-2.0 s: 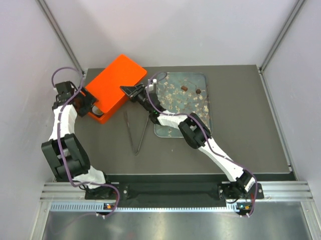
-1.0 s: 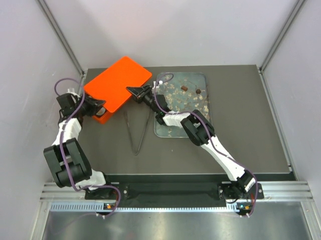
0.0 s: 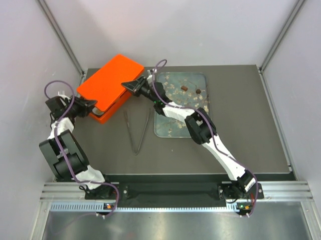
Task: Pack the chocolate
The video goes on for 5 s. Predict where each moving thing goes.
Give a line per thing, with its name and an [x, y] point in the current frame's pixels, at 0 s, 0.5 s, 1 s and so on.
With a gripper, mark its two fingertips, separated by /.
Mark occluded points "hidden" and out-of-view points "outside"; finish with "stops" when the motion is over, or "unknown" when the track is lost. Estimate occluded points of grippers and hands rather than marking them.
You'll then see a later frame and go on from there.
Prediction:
orange box lid: [110, 83] [113, 86] [120, 83] [125, 79] [129, 77] [133, 70] [143, 67] [159, 61] [165, 62] stops
orange chocolate box with paper cups: [107, 96] [106, 96] [106, 95] [106, 96] [106, 97] [106, 98] [106, 98] [106, 98] [107, 98] [109, 99] [111, 102]
robot's left gripper: [95, 105]/[96, 102] [91, 110]/[92, 107] [90, 110]/[90, 110] [85, 109]/[87, 105] [93, 114]/[95, 109] [95, 117]/[98, 112] [102, 108]/[107, 105] [110, 105]/[116, 104] [114, 105]/[118, 105] [118, 106]/[121, 106] [119, 106]/[125, 106]
robot's right gripper: [122, 84]/[123, 85] [119, 89]/[120, 90] [127, 83]/[128, 84] [130, 79]/[130, 80] [137, 77]/[138, 78] [140, 68]/[140, 68] [150, 70]/[150, 71] [168, 63]/[168, 64] [174, 64]/[173, 64] stops

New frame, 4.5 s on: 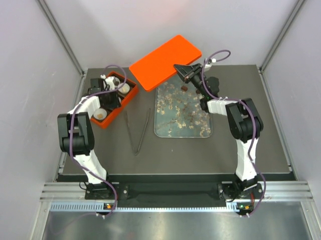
orange box lid: [165, 63] [165, 63] [134, 65] [119, 76] [118, 79] [118, 85] [117, 84] [117, 87] [117, 94] [115, 95] [114, 95]
robot's left gripper: [118, 106]/[121, 106] [120, 107]/[125, 107] [84, 98]/[90, 90] [96, 104]/[98, 95] [97, 105]/[99, 96] [98, 110]/[100, 101] [97, 110]/[99, 100] [100, 104]/[100, 101] [99, 107]/[99, 105] [98, 109]/[98, 107] [96, 110]/[97, 108]
robot's right gripper: [175, 65]/[175, 66] [175, 65]/[175, 66] [145, 69]/[145, 69] [130, 79]/[130, 79] [128, 80]/[128, 81] [127, 85]/[127, 86] [128, 84]/[128, 85] [128, 86]/[128, 86] [132, 95]/[133, 98] [134, 95]/[136, 98] [138, 95]/[140, 97]

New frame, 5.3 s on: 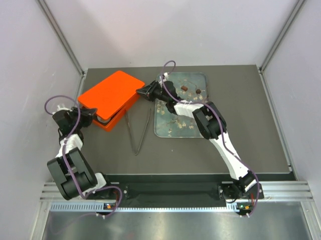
robot's left gripper: [95, 112]/[96, 109] [94, 116]/[95, 113] [94, 118]/[95, 115] [94, 121]/[95, 118] [92, 119]/[93, 117] [90, 117]/[91, 115] [89, 117]/[91, 114] [89, 116]/[90, 113] [89, 116]/[91, 113] [90, 116]/[91, 113] [92, 118]/[93, 115]
robot's right gripper: [137, 91]/[138, 92] [134, 92]/[135, 93] [133, 92]/[135, 94] [137, 87]/[138, 89] [137, 86]/[139, 89] [135, 88]/[138, 91] [133, 91]/[136, 93] [131, 94]/[134, 97] [131, 93]/[133, 95] [131, 92]/[133, 95] [132, 95]/[135, 98]

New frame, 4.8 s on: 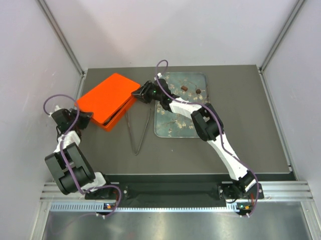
robot's left gripper: [91, 117]/[92, 114] [92, 117]/[93, 115] [92, 118]/[93, 115] [93, 119]/[94, 117] [87, 126]/[90, 120] [89, 125]/[91, 120] [90, 125]/[92, 119] [89, 122]/[92, 117] [88, 119]/[90, 115] [82, 117]/[85, 112] [81, 118]/[84, 112]

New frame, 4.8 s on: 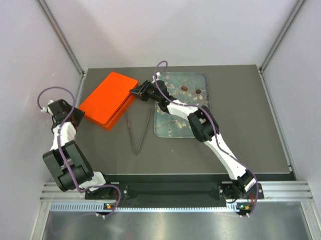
robot's left gripper: [81, 118]/[84, 112] [84, 114]/[87, 109] [91, 104]/[95, 99] [83, 92]/[87, 89] [81, 91]/[85, 89] [89, 93]/[92, 91] [89, 94]/[92, 92] [90, 91]/[93, 90] [90, 92]/[93, 90] [90, 91]/[94, 89] [86, 90]/[90, 88]
robot's right gripper: [130, 92]/[131, 93] [131, 93]/[133, 95] [135, 97]/[136, 98] [135, 96]/[137, 97] [132, 102]/[134, 103] [129, 101]/[131, 101] [128, 105]/[130, 105] [127, 105]/[128, 106] [127, 106]/[129, 107] [126, 97]/[129, 99] [129, 98]/[133, 101]

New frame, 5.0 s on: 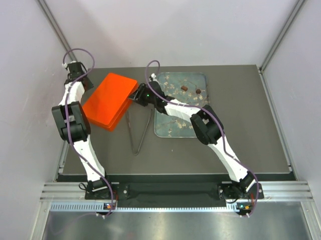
robot's left gripper: [86, 90]/[90, 88] [88, 95]/[91, 93] [89, 95]/[92, 94] [89, 96]/[91, 94] [89, 95]/[91, 94] [89, 94]/[90, 93] [89, 93]/[90, 92] [91, 91]/[93, 90] [110, 96]/[112, 95] [108, 97]/[110, 96] [98, 91]/[99, 90]
robot's right gripper: [128, 98]/[133, 100] [125, 95]/[129, 97] [123, 98]/[127, 100] [123, 98]/[126, 100] [123, 98]/[126, 101] [122, 98]/[124, 100] [123, 99]/[124, 100] [124, 99]/[125, 100] [125, 100]/[126, 101] [128, 100]/[131, 104] [131, 98]/[135, 101]

